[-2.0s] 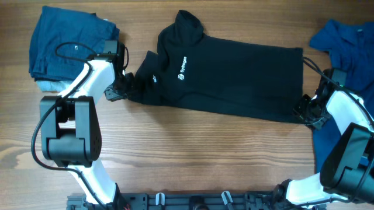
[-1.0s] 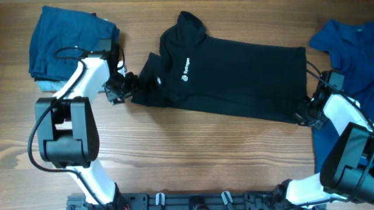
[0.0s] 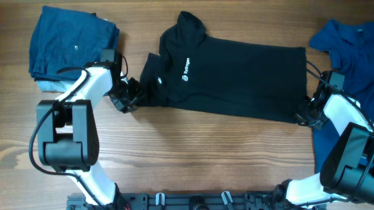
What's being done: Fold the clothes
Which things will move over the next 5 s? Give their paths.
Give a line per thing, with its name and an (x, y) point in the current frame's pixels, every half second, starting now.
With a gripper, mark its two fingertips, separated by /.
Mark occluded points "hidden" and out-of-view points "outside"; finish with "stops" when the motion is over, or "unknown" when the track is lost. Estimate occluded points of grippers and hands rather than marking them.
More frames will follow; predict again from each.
black polo shirt: (221, 75) (221, 75) (220, 75) (217, 76) (212, 77) (210, 78) (213, 77) stops
robot's left gripper: (137, 108)/(148, 99) (140, 103)/(140, 103) (131, 94)/(131, 94) (121, 95)/(121, 95) (115, 95)/(115, 95) (116, 95)/(117, 95) (116, 96)/(117, 95) (116, 96)/(117, 96) (128, 102)/(142, 95) (135, 104)/(135, 104) (121, 105)/(128, 101)
robot's right gripper: (300, 117)/(303, 119) (300, 116)/(303, 119) (299, 116)/(303, 119) (299, 116)/(302, 119) (311, 115)/(311, 115) (292, 103)/(306, 114) (285, 117)/(290, 121) (301, 116)/(301, 116) (300, 115)/(303, 118) (300, 115)/(303, 117) (297, 111)/(308, 120)

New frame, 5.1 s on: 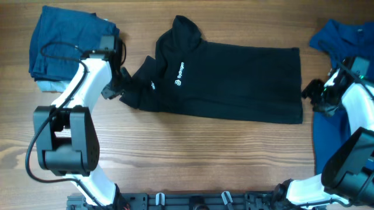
robot's left gripper: (117, 98)/(126, 93) (128, 77)/(128, 77) (122, 83)/(127, 80) (114, 87)/(135, 73) stops
robot's right gripper: (302, 96)/(315, 107) (259, 98)/(259, 98) (194, 87)/(195, 85) (174, 104)/(179, 86) (172, 107)/(178, 94) (163, 110)/(170, 98) (161, 109)/(168, 97) (163, 108)/(169, 98) (173, 87)/(173, 87) (185, 61)/(188, 58) (177, 72)/(177, 72)

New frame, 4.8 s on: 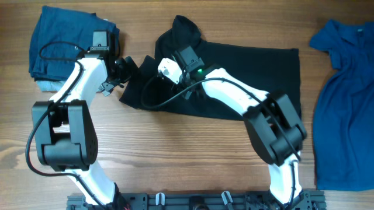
robot's right gripper: (175, 84)/(175, 84) (185, 63)/(185, 63) (162, 84)/(162, 84) (174, 59)/(175, 58) (199, 73)/(203, 71) (206, 97)/(207, 96) (217, 88)/(217, 88) (217, 104)/(218, 104) (235, 80)/(236, 80) (230, 103)/(230, 103) (247, 82)/(248, 82)

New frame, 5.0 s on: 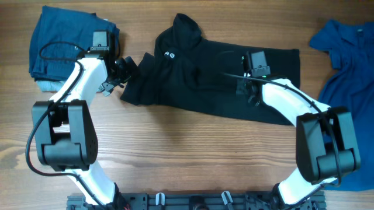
black polo shirt: (214, 76) (214, 76) (214, 76) (214, 76) (214, 76) (214, 76) (214, 76) (225, 79) (232, 81) (231, 82) (225, 83)
robot's left gripper: (114, 87)/(135, 73) (114, 87)/(135, 73) (114, 87)/(135, 73) (114, 87)/(135, 73) (114, 87)/(135, 73) (114, 87)/(135, 73) (114, 87)/(135, 73) (114, 87)/(135, 73) (116, 82)/(137, 67) (180, 43)/(182, 43) (165, 71)/(166, 71)
robot's right gripper: (247, 82)/(248, 82) (252, 97)/(253, 97) (256, 93)/(256, 93) (273, 82)/(274, 82) (268, 107)/(268, 107) (286, 86)/(287, 87) (288, 100)/(300, 106) (287, 114)/(297, 122) (292, 87)/(311, 99) (295, 68)/(320, 81) (295, 68)/(320, 81)

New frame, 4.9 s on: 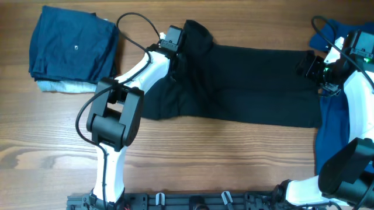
black polo shirt: (230, 82) (202, 87) (202, 87) (202, 87) (202, 87) (202, 87) (202, 87) (202, 87) (202, 87) (202, 90) (201, 103)
robot's left gripper: (173, 66)/(175, 66) (138, 75)/(144, 74) (143, 44)/(157, 42) (149, 43)/(155, 43) (149, 43)/(150, 43) (146, 46)/(149, 46) (145, 48)/(150, 47) (147, 49)/(148, 49) (146, 38)/(146, 38) (144, 55)/(144, 55) (140, 100)/(140, 100)
robot's right gripper: (295, 68)/(320, 81) (295, 68)/(320, 81) (295, 68)/(320, 81) (295, 68)/(320, 81) (298, 52)/(322, 63) (263, 42)/(289, 39) (261, 48)/(285, 45) (265, 47)/(274, 46) (270, 47)/(270, 47) (279, 56)/(279, 56) (289, 87)/(289, 87)

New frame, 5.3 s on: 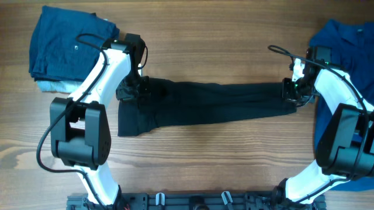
robot's left gripper: (139, 104)/(140, 104) (137, 71)/(142, 70) (154, 88)/(155, 87) (154, 88)/(155, 88) (154, 88)/(155, 87) (154, 88)/(155, 87) (154, 87)/(156, 87) (154, 87)/(156, 86) (150, 85)/(151, 84) (149, 82)/(152, 82) (140, 67)/(145, 65)
robot's right gripper: (284, 97)/(287, 98) (274, 67)/(282, 69) (223, 101)/(224, 101) (226, 93)/(227, 93) (231, 113)/(232, 113) (256, 121)/(256, 121) (260, 97)/(262, 98) (286, 109)/(291, 111) (195, 103)/(200, 95) (192, 113)/(192, 113) (180, 126)/(187, 116)

